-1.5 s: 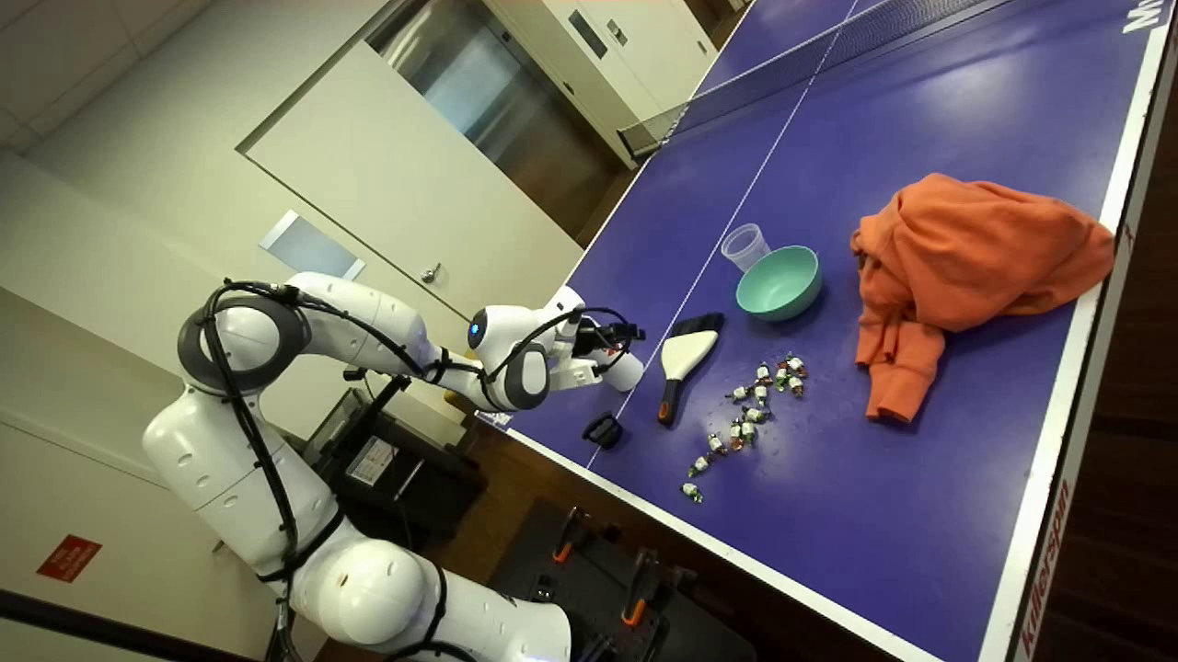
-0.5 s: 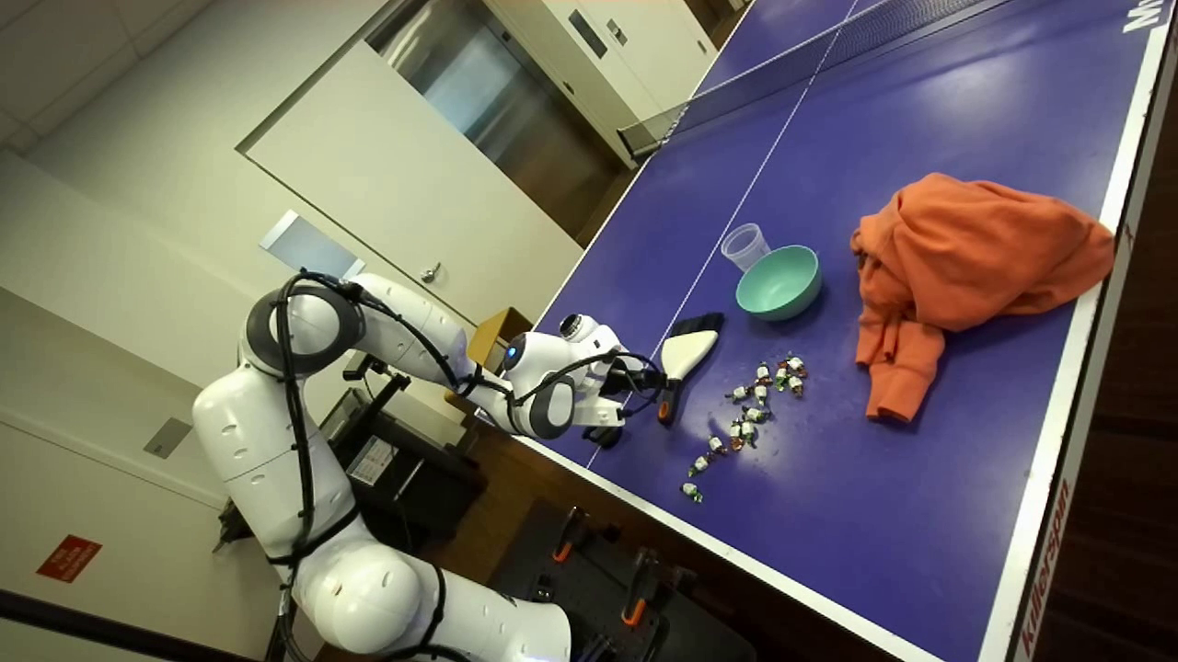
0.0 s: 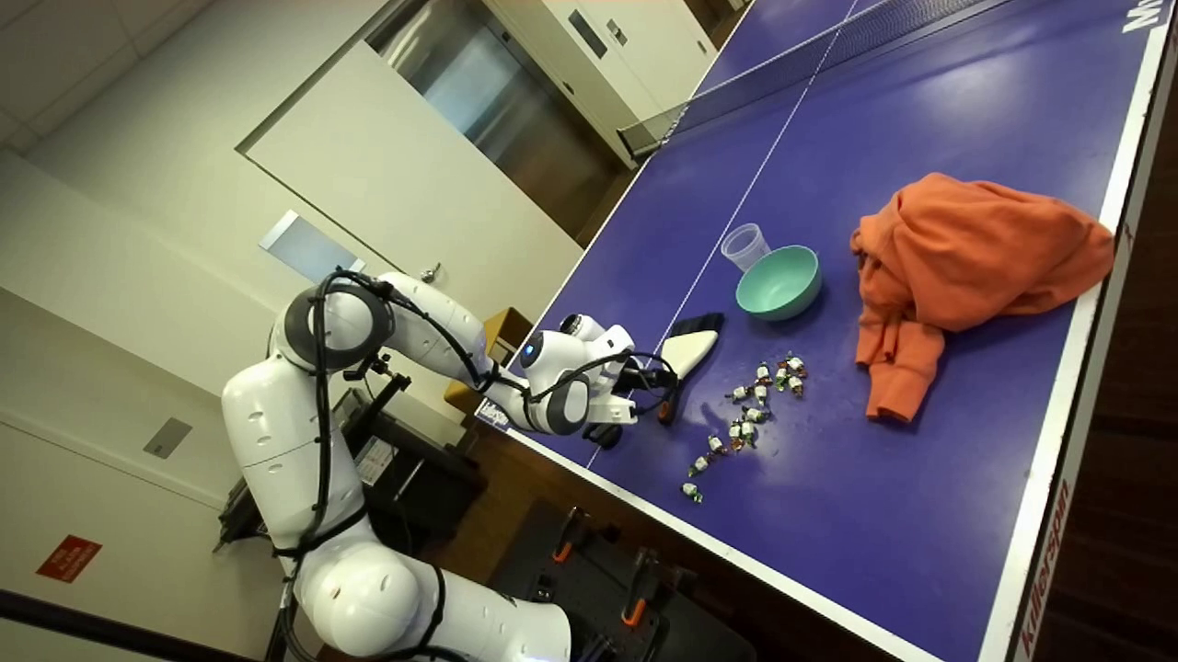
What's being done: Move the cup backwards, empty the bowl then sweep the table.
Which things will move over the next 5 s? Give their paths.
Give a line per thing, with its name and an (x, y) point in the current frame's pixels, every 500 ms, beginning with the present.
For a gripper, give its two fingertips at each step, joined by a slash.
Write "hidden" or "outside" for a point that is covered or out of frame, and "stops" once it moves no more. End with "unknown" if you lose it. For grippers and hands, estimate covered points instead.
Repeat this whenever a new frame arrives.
white hand brush: (685, 359) (686, 358) (688, 357) (693, 352) (699, 347) (704, 347) (728, 349) (759, 358) (764, 376) (746, 399) (734, 425)
wrapped candy: (795, 364) (795, 364) (795, 364) (795, 364) (795, 364) (795, 364) (795, 364) hidden hidden (797, 403) hidden
wrapped candy: (795, 384) (795, 384) (795, 384) (795, 384) (795, 384) (795, 384) (795, 384) (795, 384) (797, 390) (799, 401) (799, 419)
wrapped candy: (780, 377) (780, 377) (780, 377) (780, 377) (780, 377) (780, 377) (780, 377) (780, 377) (780, 386) (780, 404) (779, 427)
gripper: (680, 383)/(651, 386) (688, 395)/(664, 397) (685, 393)/(673, 394) (688, 385)/(676, 388) (686, 370)/(675, 375) (689, 375)/(678, 380) (715, 375)/(702, 380) (746, 386)/(732, 389) (745, 417)/(732, 417) (715, 432)/(702, 433) (697, 454)/(683, 453)

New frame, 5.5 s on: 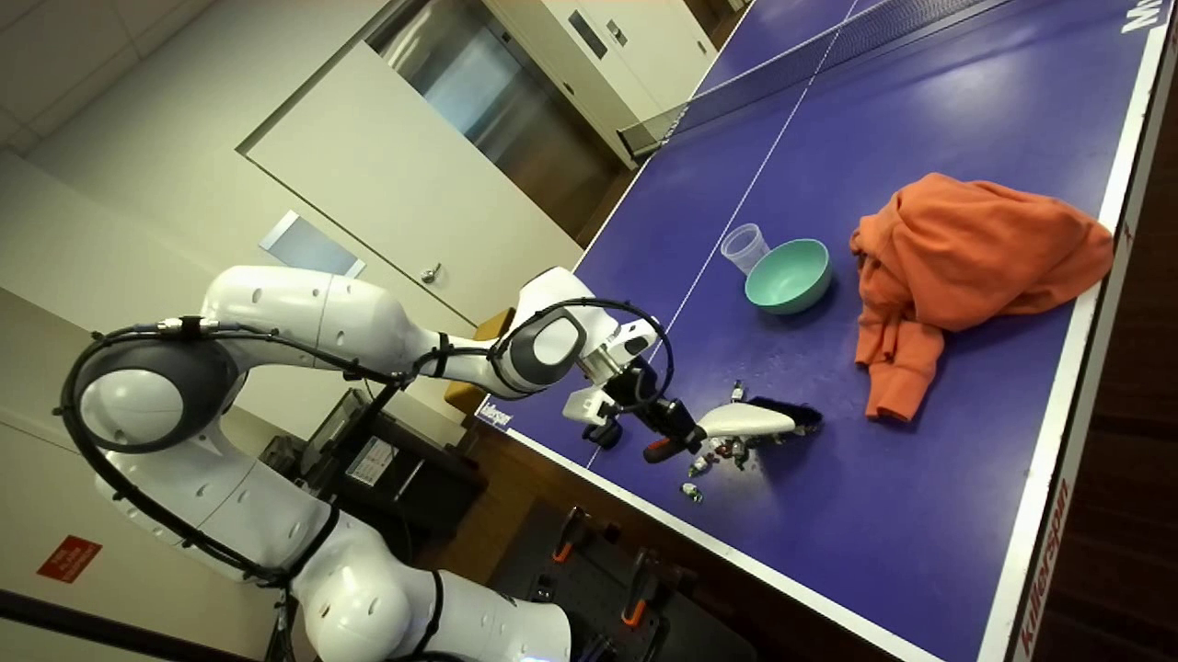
white hand brush: (740, 425) (733, 387) (718, 367) (710, 382) (702, 404) (706, 442) (720, 463) (716, 434) (709, 398) (718, 372) (745, 377)
wrapped candy: (775, 432) (773, 430) (773, 430) (773, 430) (773, 430) (780, 449) (792, 484) (787, 494) (779, 500) stops
wrapped candy: hidden (755, 417) (755, 417) (755, 417) (755, 417) (767, 440) hidden hidden (768, 480) stops
wrapped candy: hidden (755, 430) (755, 430) (755, 430) (755, 430) (763, 451) (775, 481) (777, 503) (778, 522) stops
wrapped candy: (738, 392) (738, 395) (738, 395) hidden hidden hidden hidden hidden (725, 460) stops
wrapped candy: (745, 438) (745, 438) (745, 438) (745, 438) (745, 438) (749, 455) (757, 483) (761, 499) (763, 511) stops
wrapped candy: (738, 449) (738, 449) (738, 449) (738, 449) (738, 449) (736, 459) (751, 482) (752, 496) (751, 508) stops
wrapped candy: (725, 449) (725, 449) (725, 449) (725, 449) (725, 449) (724, 457) hidden hidden (738, 482) stops
gripper: (698, 448)/(686, 445) (695, 400)/(683, 398) (683, 376)/(671, 376) (677, 390)/(665, 391) (676, 428)/(663, 431) (675, 469)/(661, 472) (682, 490)/(668, 491) (675, 463)/(662, 462) (667, 411)/(656, 410) (670, 381)/(660, 382) (698, 390)/(688, 391)

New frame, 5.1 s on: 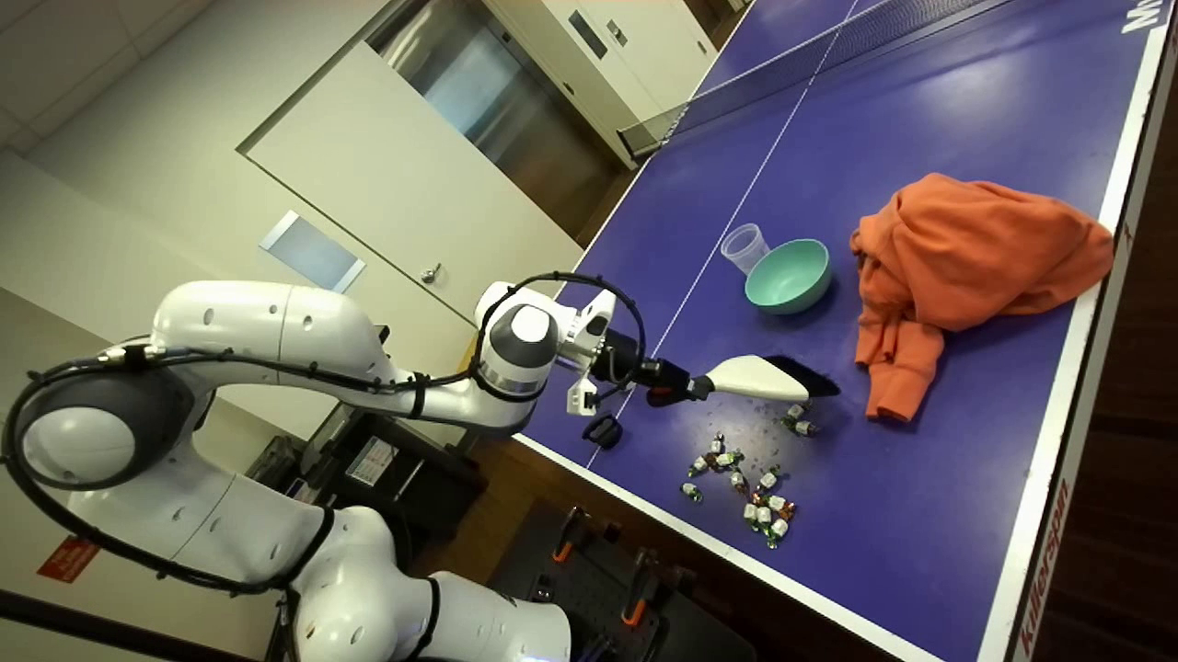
white hand brush: (753, 381) (763, 392) (745, 406) (726, 416) (712, 422) (701, 386) (684, 343) (668, 321) (657, 306) (670, 327) (676, 336)
wrapped candy: (795, 412) (795, 412) hidden hidden hidden (757, 447) stops
gripper: (705, 392)/(696, 393) (719, 406)/(709, 406) (704, 430)/(694, 429) (681, 455)/(671, 452) (667, 442)/(658, 439) (659, 393)/(651, 394) (647, 352)/(639, 357) (635, 326)/(629, 336) (637, 311)/(632, 324) (665, 342)/(659, 355) (679, 354)/(673, 366)

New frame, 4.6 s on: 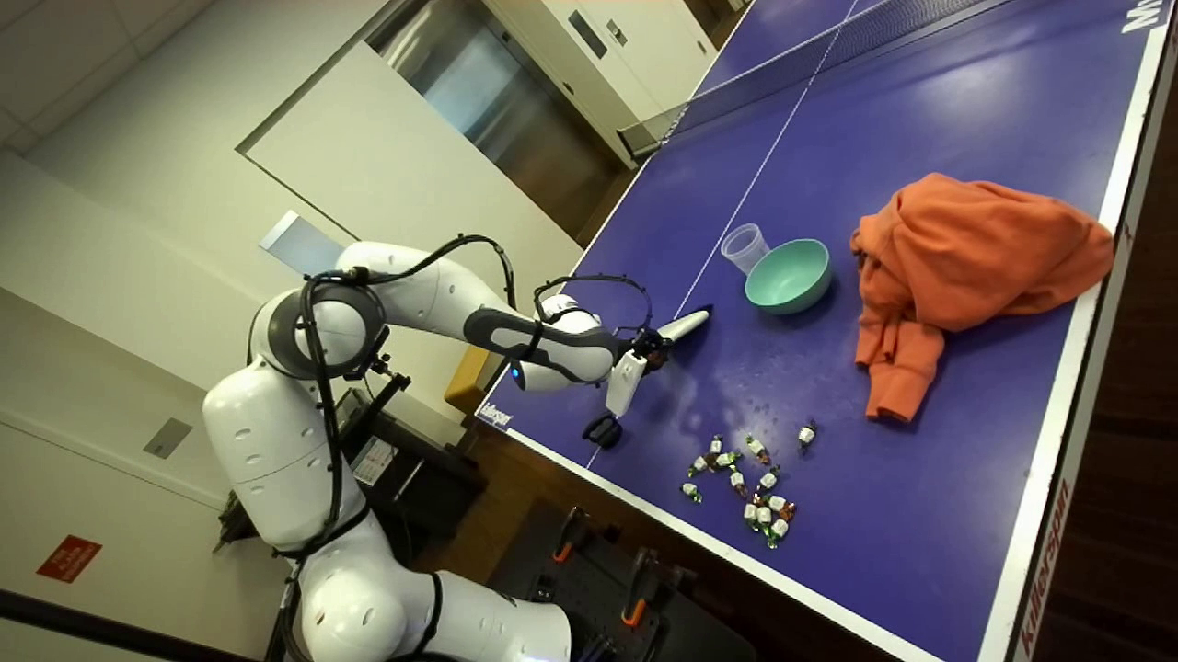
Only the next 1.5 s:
gripper: (669, 346)/(664, 358) (681, 355)/(676, 367) (689, 351)/(675, 379) (686, 351)/(664, 379)

